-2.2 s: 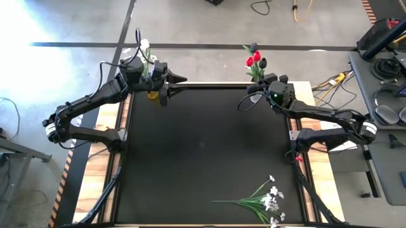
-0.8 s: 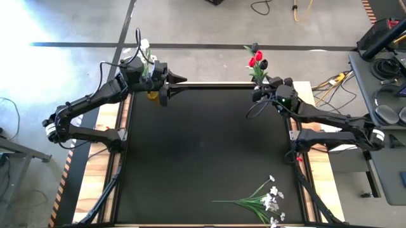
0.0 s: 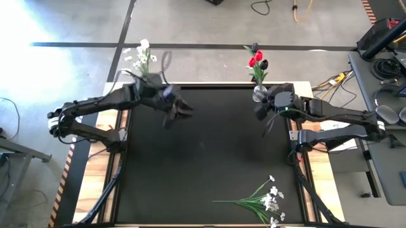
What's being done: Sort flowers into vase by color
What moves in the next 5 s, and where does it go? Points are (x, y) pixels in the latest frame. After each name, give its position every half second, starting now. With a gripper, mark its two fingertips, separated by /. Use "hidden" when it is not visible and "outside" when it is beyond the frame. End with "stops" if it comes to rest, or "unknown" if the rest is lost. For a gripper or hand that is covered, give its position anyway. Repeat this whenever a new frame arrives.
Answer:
white flower bunch: (259, 201) (259, 201) (259, 201) (259, 201) (259, 201) (259, 202) (260, 203) (260, 204) (264, 196) (272, 188) (249, 155)
robot's left gripper: (193, 109)/(193, 115) (213, 147)/(213, 147) (231, 177)/(231, 177) (239, 191)/(239, 191) (236, 199)/(236, 202) (236, 202)/(236, 207) (233, 199)/(233, 204) (232, 203)/(232, 203) (237, 195)/(237, 195) (244, 189)/(244, 189) (242, 178)/(242, 178)
robot's right gripper: (258, 94)/(261, 91) (253, 113)/(253, 113) (255, 117)/(255, 117) (257, 116)/(257, 116) (258, 117)/(258, 117) (258, 117)/(258, 116) (258, 116)/(258, 116) (258, 116)/(258, 116) (258, 115)/(258, 115) (260, 112)/(260, 112) (259, 111)/(259, 111)

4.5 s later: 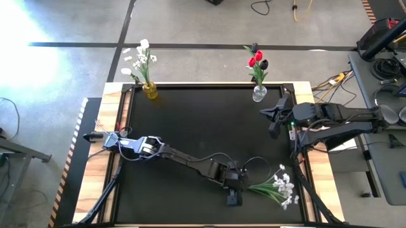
white flower bunch: (272, 188) (249, 155) (226, 122) (205, 92) (196, 85) (194, 87) (193, 87) (193, 85) (193, 84) (191, 85) (190, 83)
robot's left gripper: (244, 189)/(244, 189) (242, 178)/(242, 178) (222, 152)/(222, 152) (194, 117)/(194, 117) (187, 111)/(187, 111) (185, 114)/(185, 114) (186, 113)/(185, 115) (187, 107)/(186, 111) (192, 104)/(190, 107) stops
robot's right gripper: (260, 112)/(260, 112) (259, 111)/(259, 111) (257, 104)/(257, 104) (244, 100)/(244, 100) (201, 105)/(202, 102) (180, 104)/(181, 99) (182, 97)/(182, 97) (182, 99)/(182, 99) (183, 98)/(183, 98) (184, 98)/(184, 98) (183, 97)/(184, 93)

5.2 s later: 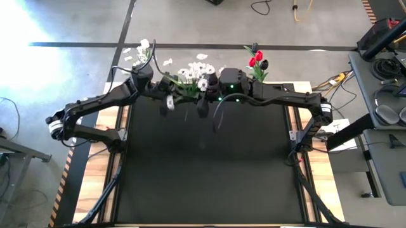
white flower bunch: (191, 81) (187, 77) (177, 54) (163, 52) (148, 56) (140, 58) (139, 59) (141, 61) (143, 65) (141, 67) (142, 69)
robot's left gripper: (191, 100)/(191, 100) (189, 96)/(189, 96) (179, 75)/(179, 75) (160, 68)/(160, 68) (147, 71)/(147, 71) (145, 71)/(145, 71) (149, 72)/(149, 72) (149, 75)/(150, 75) (147, 74)/(152, 75) (146, 76)/(152, 77) (150, 85)/(156, 87)
robot's right gripper: (185, 95)/(187, 89) (192, 83)/(195, 75) (213, 70)/(216, 62) (216, 68)/(216, 68) (215, 66)/(215, 66) (214, 65)/(214, 64) (214, 67)/(214, 67) stops

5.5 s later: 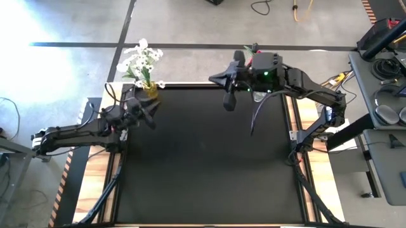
robot's left gripper: (157, 97)/(161, 100) (165, 115)/(165, 115) (166, 114)/(166, 114) (168, 110)/(168, 110) (166, 112)/(166, 112) (162, 113)/(162, 113) (163, 117)/(163, 117) stops
robot's right gripper: (211, 77)/(211, 77) (209, 102)/(209, 102) (233, 115)/(233, 115) (253, 119)/(253, 119) (261, 120)/(261, 120) (257, 120)/(257, 120) stops

